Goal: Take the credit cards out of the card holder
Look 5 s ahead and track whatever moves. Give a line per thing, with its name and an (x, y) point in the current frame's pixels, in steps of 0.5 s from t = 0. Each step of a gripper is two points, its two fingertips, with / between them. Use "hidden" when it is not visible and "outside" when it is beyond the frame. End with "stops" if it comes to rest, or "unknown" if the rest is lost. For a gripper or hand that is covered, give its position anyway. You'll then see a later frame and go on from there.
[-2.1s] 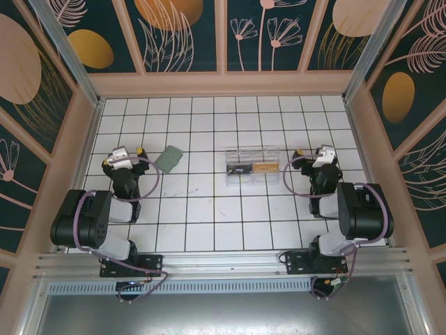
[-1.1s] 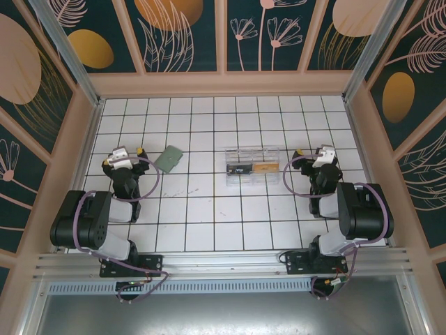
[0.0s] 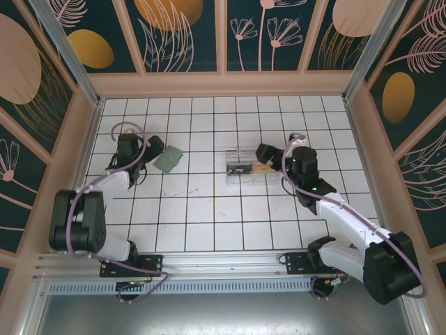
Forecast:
green card holder: (168, 159) (171, 161) (179, 169) (179, 170) (180, 172) (182, 174) (184, 176) (187, 182) (191, 190) (195, 198) (197, 199)
robot's left gripper: (139, 153)/(156, 139) (164, 152)/(179, 145) (172, 179)/(186, 172) (142, 180)/(158, 163) (122, 186)/(136, 166) (123, 188)/(137, 168) (124, 189)/(138, 169) (144, 185)/(156, 172) (176, 188)/(177, 187) (191, 195)/(192, 195) (190, 195)/(190, 195)
robot's right gripper: (262, 143)/(282, 147) (245, 153)/(266, 154) (243, 158)/(265, 158) (210, 162)/(225, 158) (175, 166)/(184, 159) (176, 166)/(184, 160) (181, 162)/(181, 162) (194, 182)/(195, 182) (196, 191)/(197, 191) stops

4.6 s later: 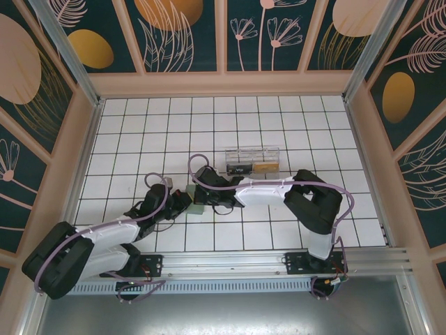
green card holder: (196, 200) (198, 198) (199, 198) (197, 198) (195, 199) (198, 200) (204, 201) (206, 200) (209, 201) (214, 202) (218, 201)
robot's left gripper: (191, 195)/(191, 195) (191, 194)/(191, 194) (191, 193)/(192, 193) (177, 189)/(187, 178) (176, 191)/(190, 181) (175, 190)/(192, 179) (178, 189)/(195, 179) (182, 188)/(196, 180) (188, 188)/(196, 184) (192, 190)/(197, 187) (194, 188)/(200, 185)
robot's right gripper: (196, 192)/(197, 192) (198, 191)/(199, 192) (213, 192)/(214, 192) (213, 188)/(214, 188) (206, 187)/(206, 187) (211, 184)/(211, 184) (230, 189)/(231, 189) (220, 183)/(220, 183) (221, 184)/(221, 184) (213, 181)/(213, 181) (242, 189)/(243, 189)

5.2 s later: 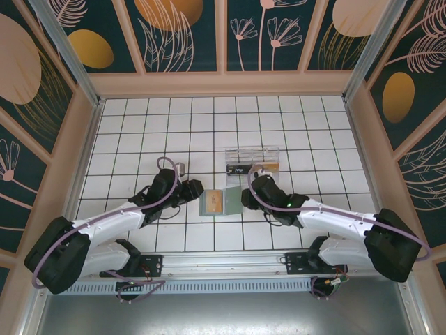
robot's left gripper: (197, 185)/(203, 183) (201, 185)/(202, 185) (204, 191)/(204, 191) (206, 194)/(206, 194) (206, 194)/(207, 194) (206, 194)/(206, 194) (206, 194)/(206, 194) (204, 195)/(204, 195) (205, 192)/(206, 192) (212, 198)/(213, 197) (212, 197)/(212, 197)
robot's right gripper: (243, 191)/(252, 190) (231, 181)/(242, 181) (222, 193)/(226, 193) (221, 197)/(224, 197) (221, 199)/(224, 199) (218, 198)/(221, 199) (219, 198)/(219, 198) (223, 199)/(224, 199) (225, 199)/(225, 199) (225, 199)/(225, 199) (221, 196)/(224, 197)

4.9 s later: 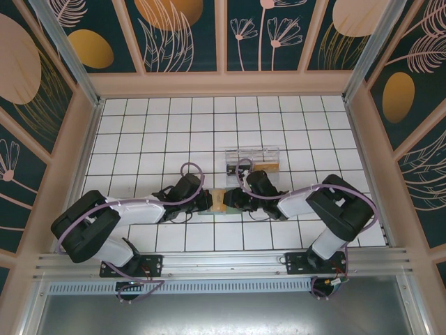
gold credit card: (220, 200) (217, 199) (230, 195) (242, 191) hidden hidden hidden hidden hidden hidden hidden
robot's left gripper: (212, 197)/(212, 197) (211, 197)/(211, 197) (209, 197)/(209, 197) (204, 192)/(212, 189) (202, 175)/(221, 170) (192, 171)/(211, 169) (178, 175)/(196, 175) stops
robot's right gripper: (221, 196)/(225, 198) (222, 196)/(222, 196) (231, 196)/(231, 196) (246, 188)/(247, 188) (258, 174)/(258, 173) (255, 162)/(256, 162) (261, 168)/(261, 167) (270, 168)/(270, 167) (266, 165)/(266, 164) stops

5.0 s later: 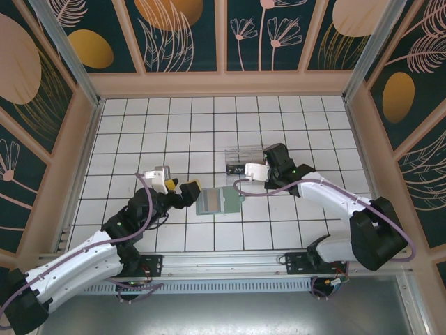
robot's left gripper: (177, 178)/(195, 177) (177, 178)/(195, 178) (177, 180)/(195, 179) (177, 180)/(195, 179) (177, 180)/(196, 180) (176, 181)/(195, 179) (180, 190)/(198, 186) (194, 195)/(203, 193) (199, 197)/(207, 195) (202, 198)/(209, 196) (206, 197)/(215, 195)
robot's right gripper: (266, 167)/(266, 167) (266, 164)/(266, 164) (266, 165)/(266, 164) (268, 166)/(269, 160) (268, 163)/(268, 156) (265, 150)/(269, 141) (257, 148)/(264, 145) (233, 186)/(236, 186) (236, 196)/(238, 196) stops

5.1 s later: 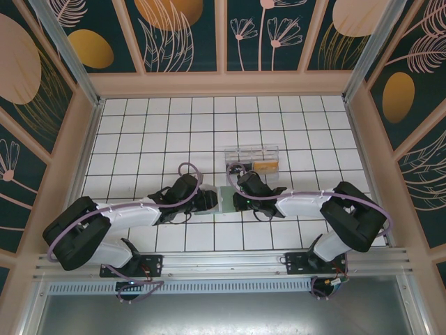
robot's left gripper: (207, 197)/(217, 195) (215, 192)/(226, 190) (220, 192)/(230, 190) (195, 186)/(201, 183) (195, 196)/(195, 196) (195, 197)/(196, 197) (196, 198)/(196, 197) (195, 197)/(196, 197) (200, 196)/(200, 195) stops
robot's right gripper: (234, 196)/(235, 196) (234, 196)/(235, 196) (239, 188)/(241, 188) (228, 188)/(232, 188) (212, 192)/(216, 192) stops

